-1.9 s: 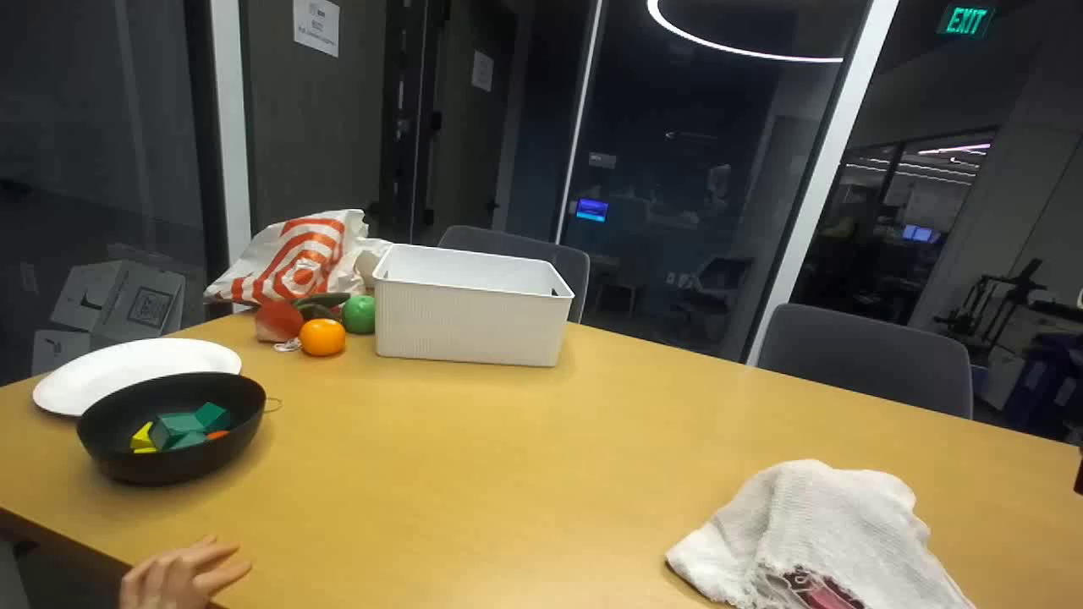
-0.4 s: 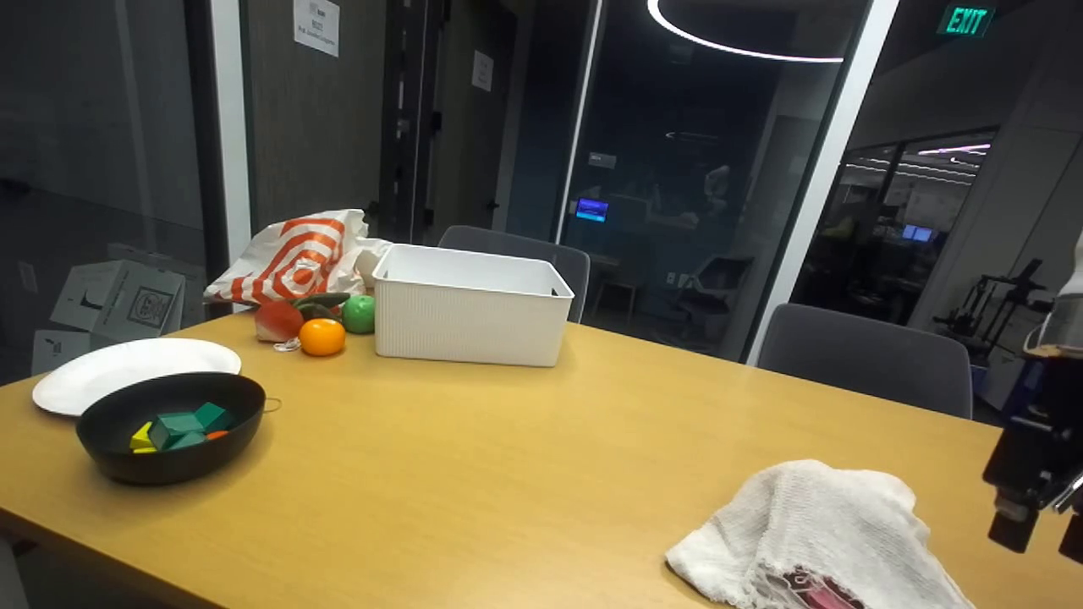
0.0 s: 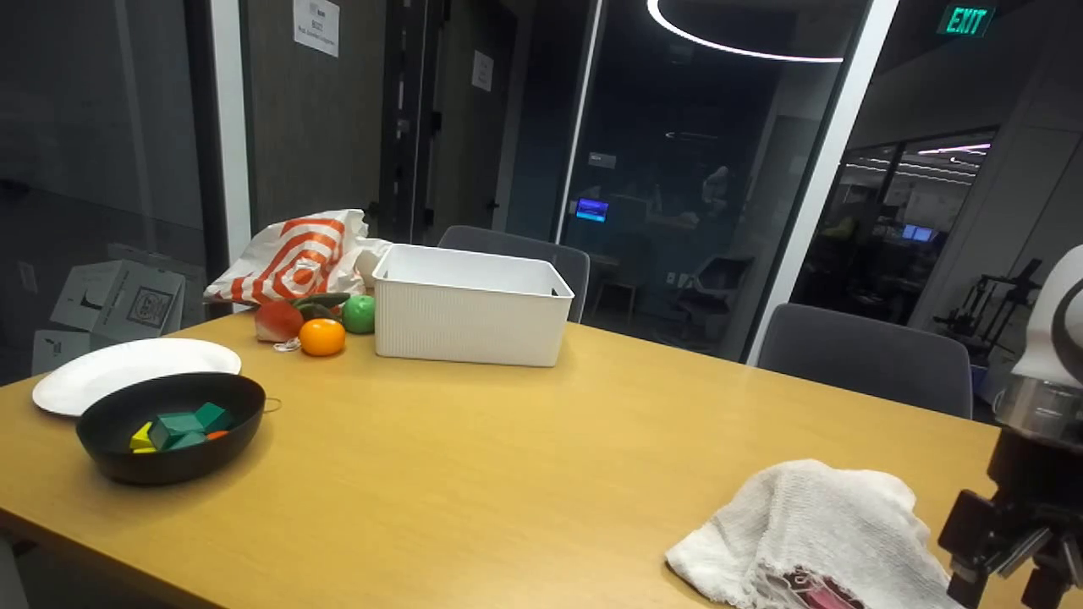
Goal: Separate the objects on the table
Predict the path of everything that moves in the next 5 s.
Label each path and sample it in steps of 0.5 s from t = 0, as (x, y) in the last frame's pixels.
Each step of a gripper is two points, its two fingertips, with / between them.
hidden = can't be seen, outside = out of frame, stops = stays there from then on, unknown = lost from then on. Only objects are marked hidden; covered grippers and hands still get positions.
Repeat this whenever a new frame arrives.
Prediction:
white towel: (819, 541) (819, 541) (819, 541) (819, 541) (819, 541) (818, 538) (817, 533) (813, 528) (803, 524) (792, 519) (784, 518)
dark pink garment: (821, 555) (821, 555) (821, 555) (821, 555) (821, 555) (823, 551) (827, 546) (826, 535) (800, 502) (774, 468) (740, 450)
peach printed shirt: hidden hidden hidden hidden hidden hidden hidden hidden hidden (802, 511) (773, 498)
gripper: outside/(967, 605) outside outside/(930, 606) outside outside (940, 607)/(934, 607) (934, 553)/(927, 552) (893, 474)/(888, 474) (800, 410)/(795, 411) (722, 389)/(718, 391) (671, 377)/(668, 378)

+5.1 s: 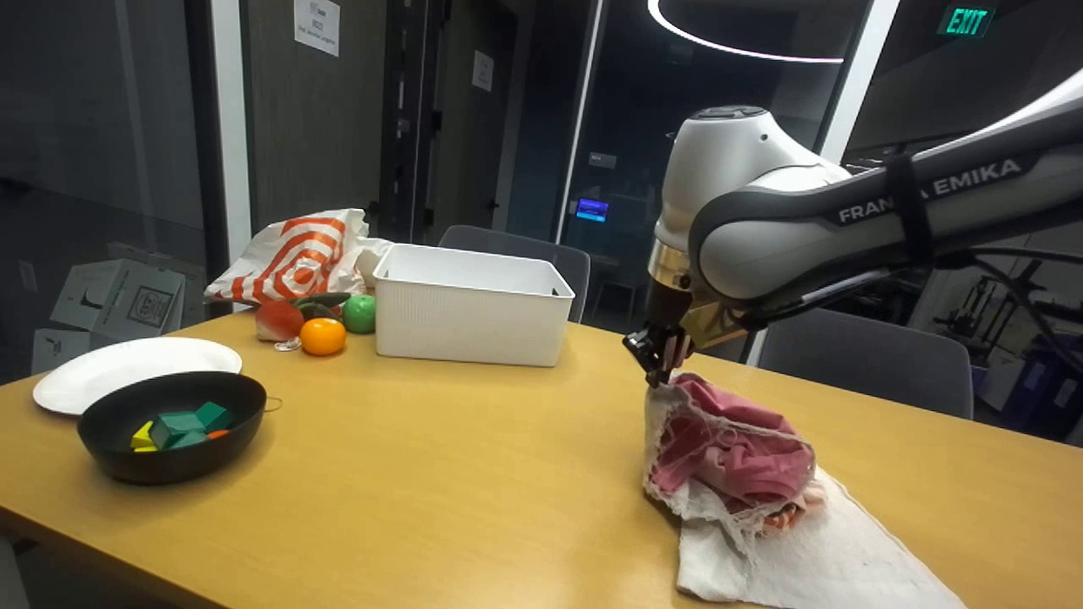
gripper: (661, 379)/(655, 381) (687, 367)/(651, 380) (733, 406)/(688, 426) (757, 437)/(734, 461) (772, 468)/(768, 473) (805, 477)/(802, 481) (848, 467)/(846, 469) (811, 442)/(795, 451) (811, 438)/(788, 450) (764, 421)/(734, 439) (745, 429)/(723, 443)

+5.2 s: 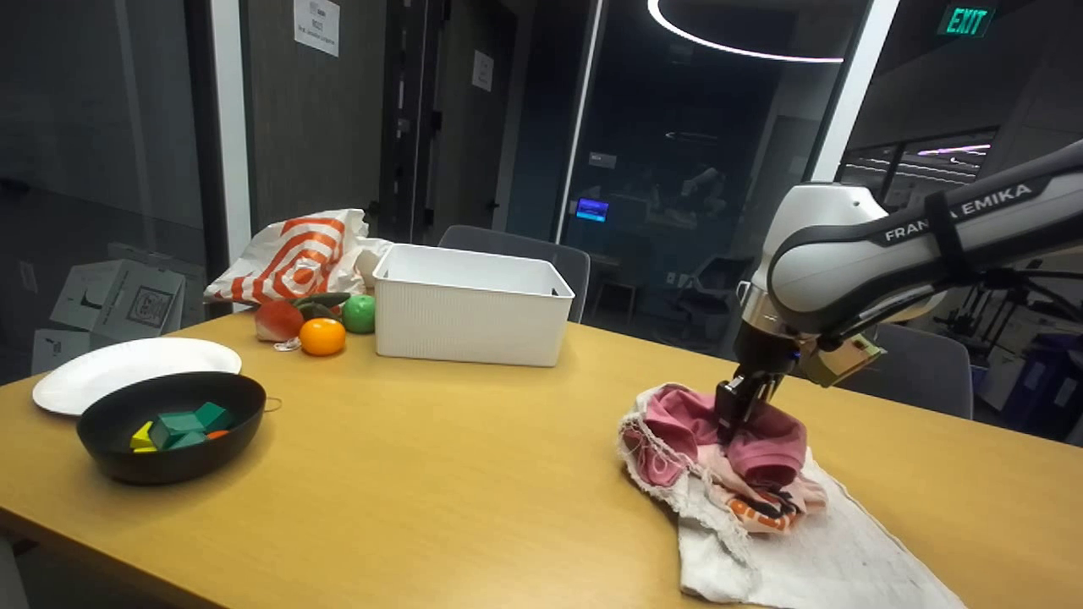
dark pink garment: (716, 438) (715, 432) (716, 429) (717, 429) (718, 429) (721, 429) (723, 434) (724, 438) (734, 422) (744, 404) (766, 394)
gripper: (740, 429)/(724, 438) (736, 415)/(731, 417) (777, 369)/(771, 371) (757, 377)/(746, 378) (755, 384)/(726, 399) (762, 396)/(731, 417) (753, 425)/(724, 447) (747, 435)/(729, 448) (735, 440)/(732, 442) (738, 412)/(736, 413) (770, 380)/(768, 379)

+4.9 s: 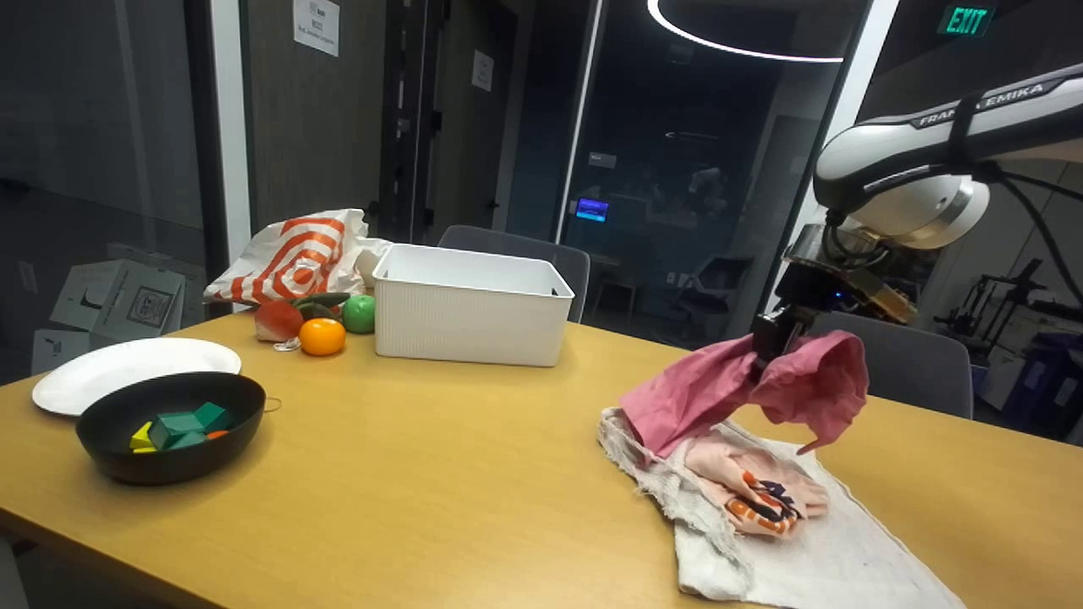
dark pink garment: (753, 389) (847, 423) (941, 457) (1000, 508) (1002, 535) stops
peach printed shirt: (753, 485) (753, 485) (753, 484) (753, 484) (753, 484) (753, 484) (755, 490) (760, 497) (763, 499) (767, 487) (773, 466)
gripper: (762, 386)/(759, 385) (848, 351)/(845, 350) (963, 424)/(958, 423) outside (1021, 469)/(960, 456) (824, 427)/(764, 410) (778, 477)/(727, 456) (781, 497)/(738, 478) (764, 490)/(751, 484) (760, 472)/(756, 471) (795, 415)/(791, 414)

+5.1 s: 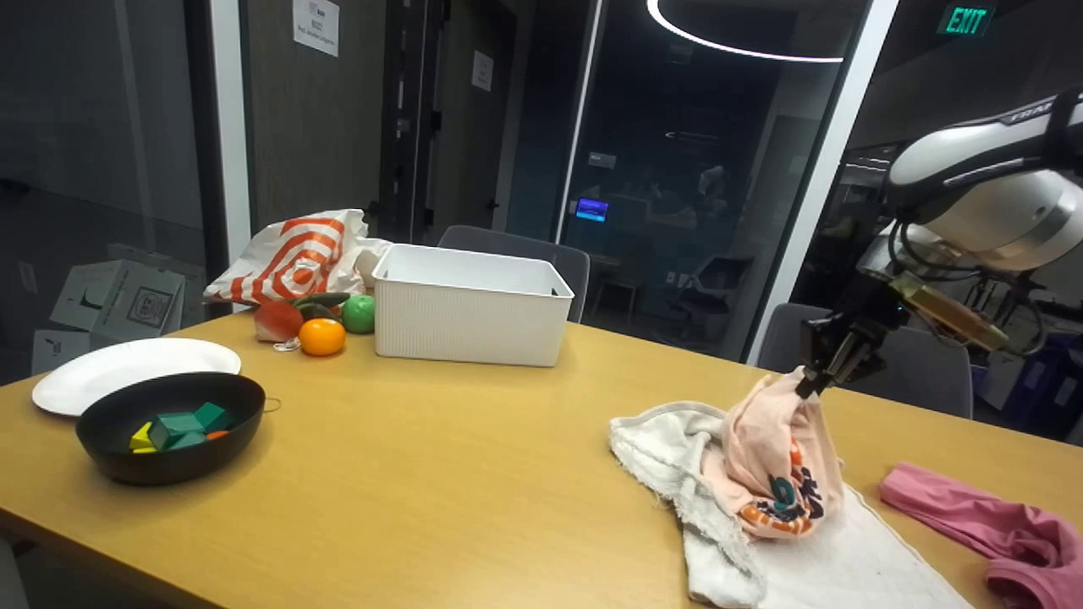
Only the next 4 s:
peach printed shirt: (775, 460) (810, 427) (923, 423) (1021, 479) (1050, 516) (1047, 539) (1043, 546) stops
gripper: (810, 399)/(806, 397) (892, 347)/(888, 345) (1037, 330)/(1031, 328) outside outside outside outside outside/(1055, 408) (1045, 282)/(962, 263)

